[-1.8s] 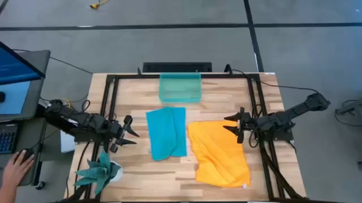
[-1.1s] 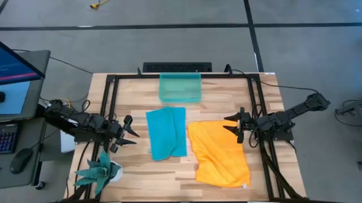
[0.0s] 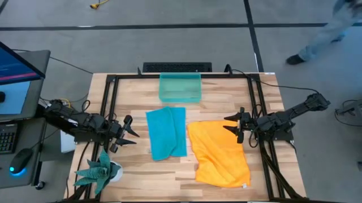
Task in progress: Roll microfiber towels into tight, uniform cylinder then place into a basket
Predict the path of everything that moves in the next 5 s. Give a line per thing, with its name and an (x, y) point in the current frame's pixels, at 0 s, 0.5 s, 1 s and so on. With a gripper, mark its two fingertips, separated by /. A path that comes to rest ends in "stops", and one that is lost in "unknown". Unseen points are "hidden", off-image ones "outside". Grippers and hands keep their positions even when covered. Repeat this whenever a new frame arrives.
robot's right gripper: (223, 126)/(224, 118) (223, 126)/(224, 118) (223, 126)/(224, 118) (223, 126)/(224, 118) (227, 120)/(227, 111) (235, 112)/(235, 103) (213, 126)/(214, 115) (199, 148)/(198, 137) (189, 154)/(188, 144) (181, 162)/(178, 153) (182, 160)/(180, 151)

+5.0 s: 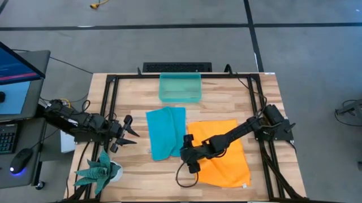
teal microfiber towel: (167, 133) (167, 133) (167, 133) (167, 133) (167, 133) (167, 133) (167, 133) (167, 133) (167, 133) (165, 137) (163, 143)
robot's left gripper: (140, 137)/(137, 143) (140, 136)/(137, 142) (141, 133)/(139, 139) (141, 123)/(141, 129) (144, 119)/(144, 126) (156, 133)/(155, 139) (157, 156)/(155, 162) (159, 158)/(157, 164) (157, 154)/(156, 157) (148, 151)/(148, 151) (138, 164)/(138, 164)
robot's right gripper: (182, 160)/(180, 151) (183, 160)/(181, 151) (184, 155)/(184, 148) (183, 150)/(183, 150) (183, 149)/(183, 149) (183, 149)/(183, 149) (183, 148)/(183, 147) (183, 147)/(183, 147) (183, 150)/(183, 150) (188, 157)/(188, 156) (185, 166)/(185, 165)

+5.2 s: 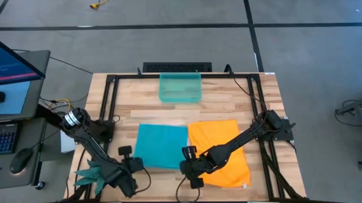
teal microfiber towel: (162, 146) (161, 142) (162, 139) (162, 138) (162, 138) (162, 138) (162, 138) (162, 138) (162, 138) (163, 136) (163, 132)
robot's left gripper: (132, 162)/(132, 162) (138, 144)/(138, 144) (137, 131)/(137, 131) (142, 129)/(142, 129) (141, 127)/(143, 130) (136, 129)/(139, 132) (139, 131)/(141, 135) (146, 135)/(148, 139) (155, 133)/(156, 137) (153, 132)/(154, 135) (152, 118)/(152, 122)
robot's right gripper: (185, 170)/(185, 169) (181, 156)/(181, 156) (184, 144)/(184, 143) (183, 140)/(184, 140) (183, 137)/(183, 137) (183, 134)/(183, 133) (182, 135)/(184, 131) (193, 135)/(194, 131) (193, 138)/(195, 133) stops

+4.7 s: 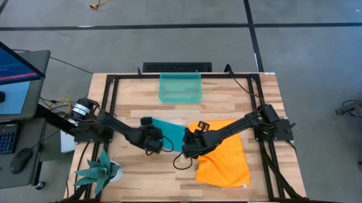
teal microfiber towel: (165, 134) (163, 131) (161, 127) (159, 125) (160, 126) (159, 132) (154, 137) (151, 141) stops
robot's left gripper: (153, 128)/(154, 132) (153, 118)/(154, 122) (166, 131)/(167, 135) (174, 137)/(175, 141) (174, 142)/(174, 146) (166, 151)/(165, 155) (151, 159)/(151, 164) (149, 163)/(148, 167) (147, 138)/(148, 142) (152, 130)/(153, 134) (156, 132)/(157, 136)

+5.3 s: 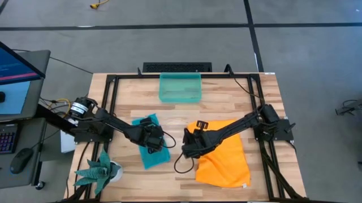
teal microfiber towel: (151, 142) (158, 144) (162, 146) stops
robot's left gripper: (156, 131)/(157, 135) (169, 140)/(170, 144) (171, 138)/(171, 142) (161, 145)/(161, 150) (154, 160)/(153, 165) (149, 163)/(148, 168) (148, 164)/(147, 169) (149, 166)/(148, 170) (151, 168)/(151, 173) (152, 169)/(151, 174) (149, 165)/(148, 170)
robot's right gripper: (193, 138)/(194, 133) (198, 134)/(199, 130) (197, 141)/(199, 137) (186, 154)/(186, 150) (180, 156)/(179, 151) (178, 156)/(178, 149) (177, 167)/(176, 158) (176, 171)/(173, 162) (174, 172)/(170, 163) stops

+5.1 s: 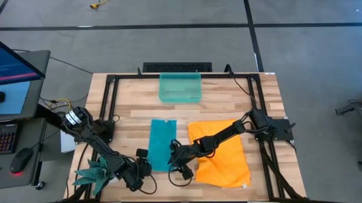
teal microfiber towel: (162, 145) (165, 144) (167, 143) (168, 143) (170, 144) (169, 147) (169, 149) (171, 144) stops
robot's left gripper: (150, 165)/(149, 170) (156, 163)/(156, 167) (158, 161)/(157, 166) (157, 163)/(157, 163) (157, 164)/(157, 164) (154, 168)/(154, 168) (155, 158)/(155, 158) (158, 140)/(158, 140) (159, 137)/(159, 137) (160, 135)/(160, 138) (159, 136)/(160, 140)
robot's right gripper: (171, 173)/(168, 165) (177, 171)/(173, 163) (178, 165)/(176, 161) (176, 165)/(176, 164) (178, 167)/(178, 167) (175, 171)/(175, 171) (177, 164)/(177, 164) (179, 144)/(179, 144) (180, 138)/(180, 138) stops

